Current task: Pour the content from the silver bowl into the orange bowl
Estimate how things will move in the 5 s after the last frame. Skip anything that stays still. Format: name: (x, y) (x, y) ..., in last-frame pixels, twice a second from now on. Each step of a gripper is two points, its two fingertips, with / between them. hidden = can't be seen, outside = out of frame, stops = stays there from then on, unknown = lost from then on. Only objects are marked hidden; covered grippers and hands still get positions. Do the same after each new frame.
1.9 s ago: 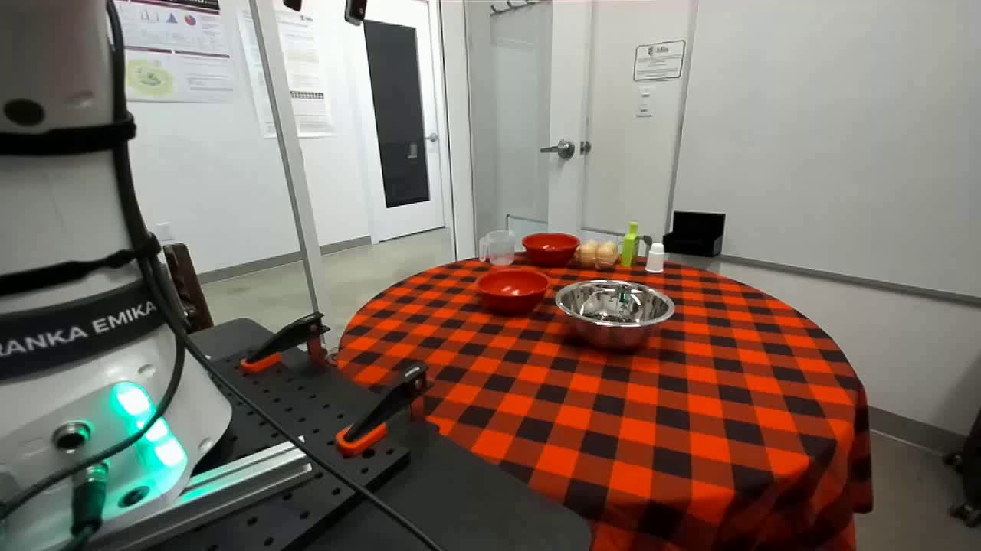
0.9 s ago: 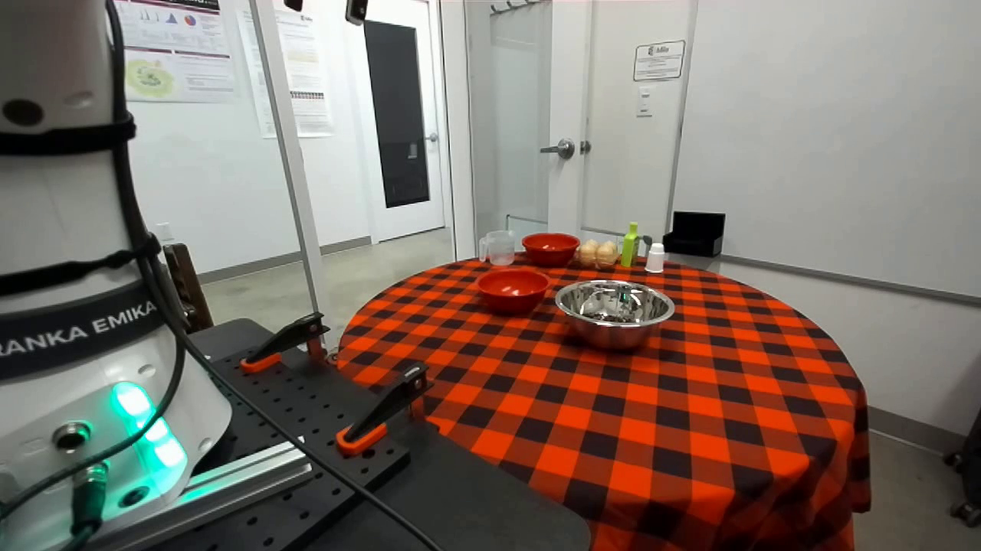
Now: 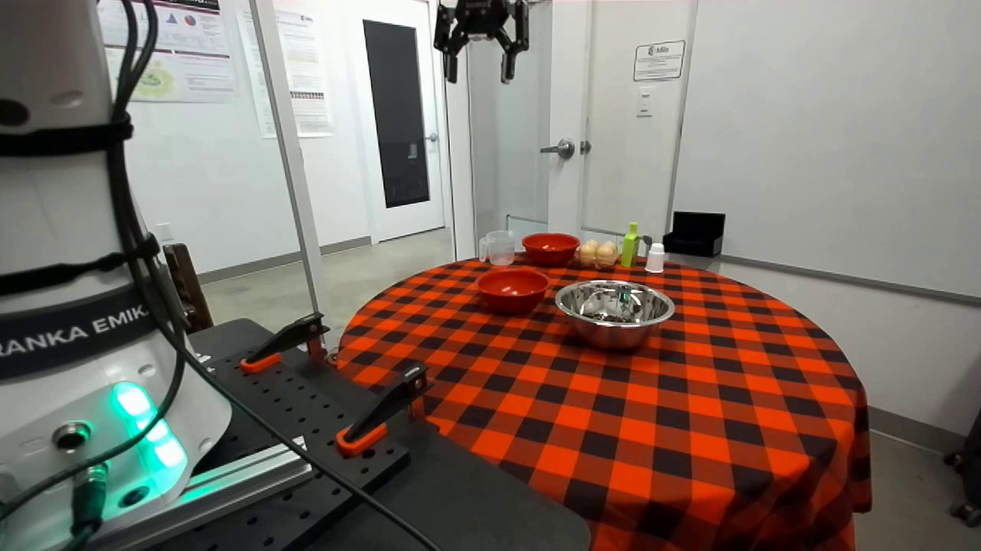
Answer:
silver bowl: (615, 314) (615, 314) (615, 314) (614, 314) (614, 314) (613, 314) (597, 307) (581, 300) stops
small dark food pieces: (612, 318) (612, 318) (612, 318) (611, 318) (611, 318) (610, 318) (594, 311) (578, 303) stops
gripper: (508, 85)/(458, 85) (571, 143)/(525, 141) (610, 214)/(563, 206) (637, 279)/(590, 264) (632, 327)/(596, 305) (628, 355)/(601, 329) (600, 340)/(592, 328) (591, 322)/(589, 320) (589, 320)/(588, 318) (585, 319)/(578, 306) (580, 317)/(565, 292)

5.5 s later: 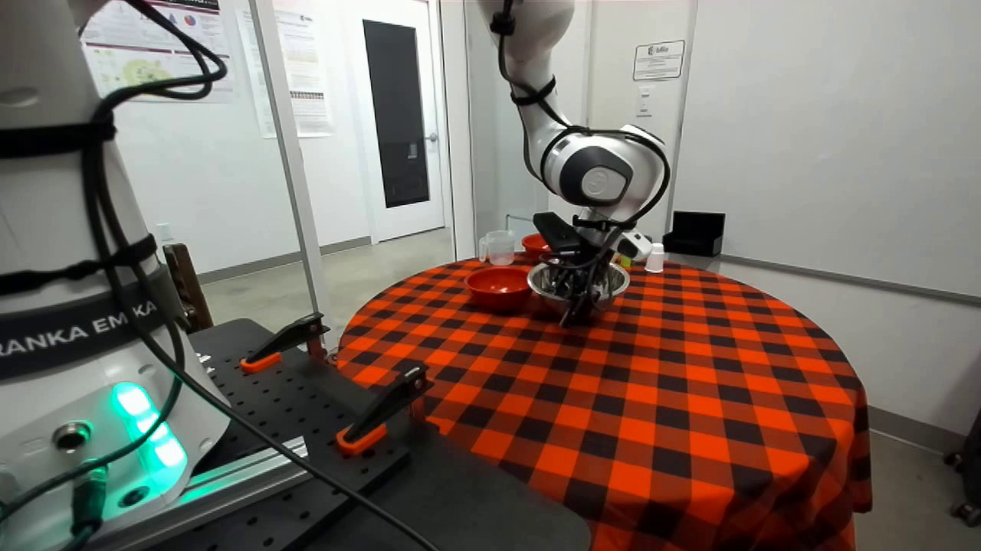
silver bowl: (578, 289) (563, 289) (568, 282) (575, 260) (569, 222) (541, 205) (520, 216) (502, 239) (505, 246) (512, 240) (515, 237)
gripper: (565, 329)/(554, 309) (568, 319)/(564, 314) (582, 307)/(581, 305) (601, 277)/(600, 276) (600, 227)/(597, 227) (577, 196)/(574, 196) (566, 204)/(563, 205) (540, 223)/(537, 224) (544, 228)/(542, 230) (551, 217)/(549, 218) (539, 201)/(537, 203)

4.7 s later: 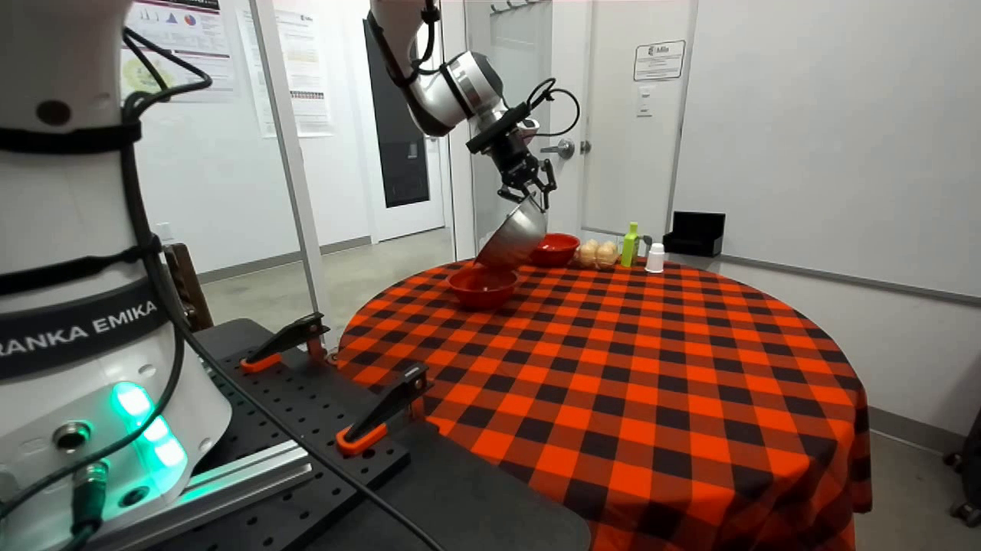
silver bowl: (513, 237) (515, 236) (517, 235) (518, 234) (517, 232) (516, 230) (514, 226) (511, 220) (508, 213) (508, 208) (511, 204)
gripper: (548, 212)/(546, 214) (538, 197)/(536, 199) (544, 197)/(542, 199) (541, 201)/(539, 203) (536, 194)/(535, 197) (537, 189)/(535, 191) (533, 185)/(531, 188) (527, 181)/(525, 184) (518, 171)/(517, 173) (516, 161)/(515, 164) (521, 156)/(521, 159)

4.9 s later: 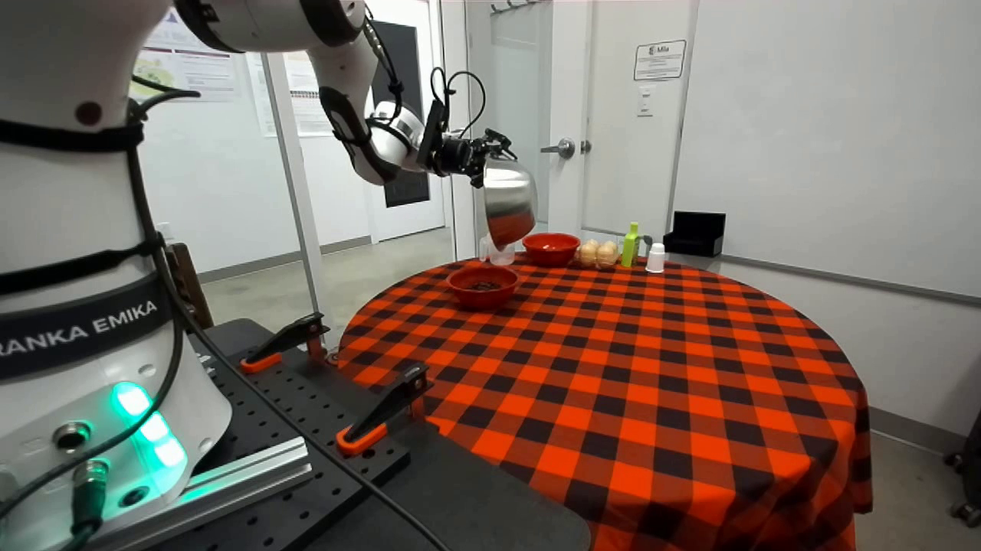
silver bowl: (509, 204) (524, 208) (540, 213) (550, 223) (549, 245) (558, 257) (571, 268) (578, 282) (579, 289) stops
gripper: (519, 158)/(518, 161) (563, 139)/(561, 142) (603, 161)/(600, 163) (591, 212)/(588, 213) (593, 248)/(590, 248) (595, 265)/(592, 264) (613, 287)/(610, 285) (618, 299)/(616, 297) (616, 312)/(611, 309) (629, 310)/(603, 294) (658, 246)/(616, 235)

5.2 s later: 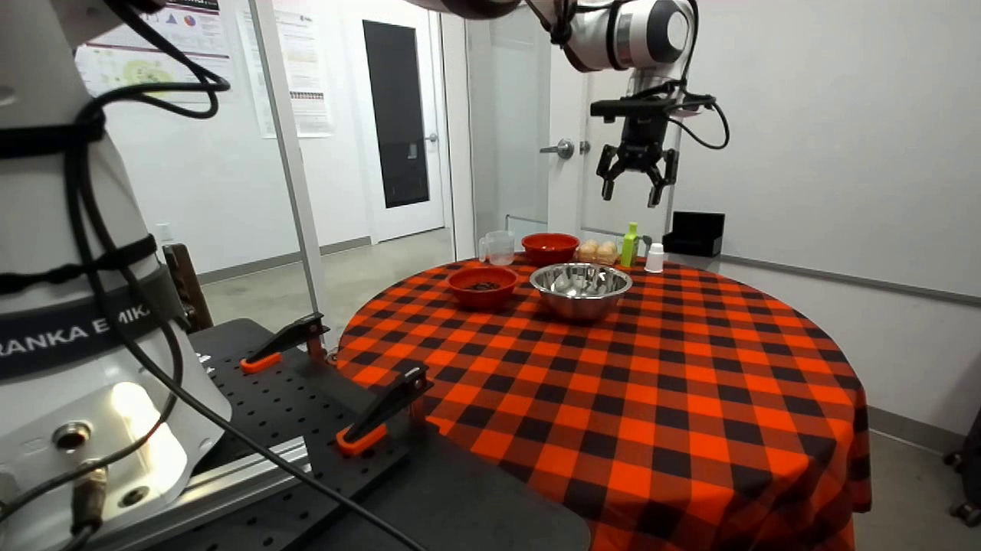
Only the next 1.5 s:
gripper: (652, 209)/(610, 203) (598, 153)/(561, 148) (564, 122)/(527, 118) (547, 88)/(506, 91)

